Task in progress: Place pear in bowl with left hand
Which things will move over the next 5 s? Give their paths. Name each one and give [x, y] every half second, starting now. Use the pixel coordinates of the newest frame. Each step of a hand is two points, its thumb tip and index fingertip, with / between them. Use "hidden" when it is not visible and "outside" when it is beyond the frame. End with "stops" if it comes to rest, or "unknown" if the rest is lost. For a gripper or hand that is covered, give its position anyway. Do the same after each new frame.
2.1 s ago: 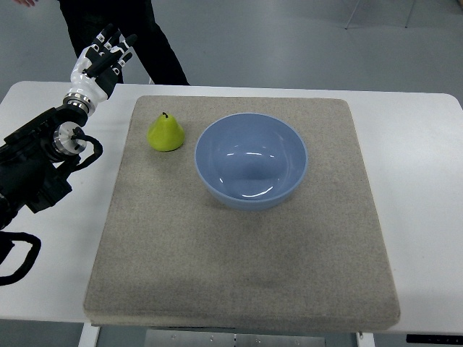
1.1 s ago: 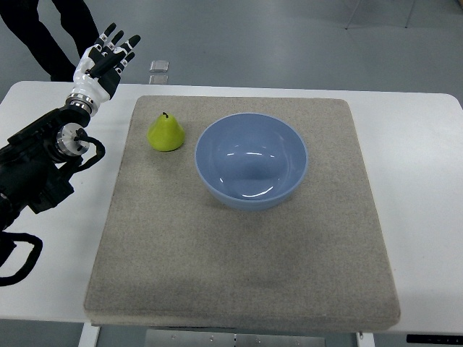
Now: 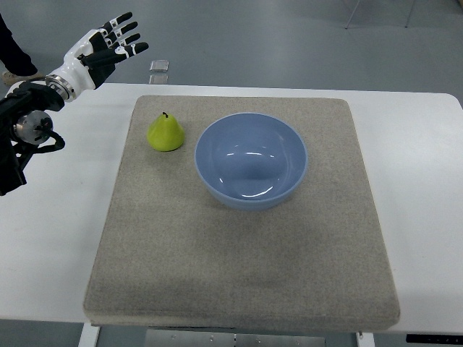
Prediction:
green pear: [166, 134] [166, 134] [166, 134] [166, 134] [166, 134] [166, 134] [166, 134] [166, 134] [168, 135] [170, 129] [189, 105]
black and white robot hand: [147, 46]/[131, 14] [155, 82]/[164, 30] [152, 118]/[184, 69] [144, 138]/[186, 98] [144, 145]/[187, 108] [147, 151]/[189, 114] [150, 156]/[191, 120] [151, 154]/[188, 122] [159, 153]/[190, 128] [165, 147]/[190, 125] [183, 126]/[210, 101]

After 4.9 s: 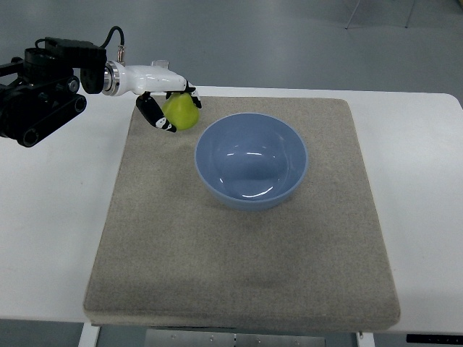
green pear: [180, 111] [220, 88] [248, 116] [257, 138] [257, 158] [256, 178] [255, 174] [254, 171] stops
black and white robot hand: [175, 131]/[200, 107] [213, 110]/[242, 82] [239, 138]/[272, 112] [245, 155]/[284, 128] [240, 167]/[286, 136] [235, 179]/[289, 144] [231, 134]/[279, 86] [228, 89]/[269, 28] [212, 49]/[196, 0] [198, 50]/[172, 3] [186, 38]/[152, 14]

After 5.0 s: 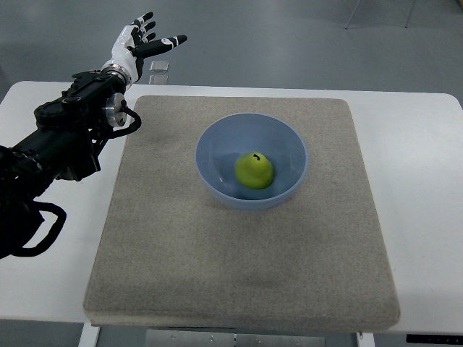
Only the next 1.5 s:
black and white robot hand: [186, 38]/[152, 14] [177, 33]/[150, 25] [179, 34]/[153, 26] [181, 22]/[154, 14]

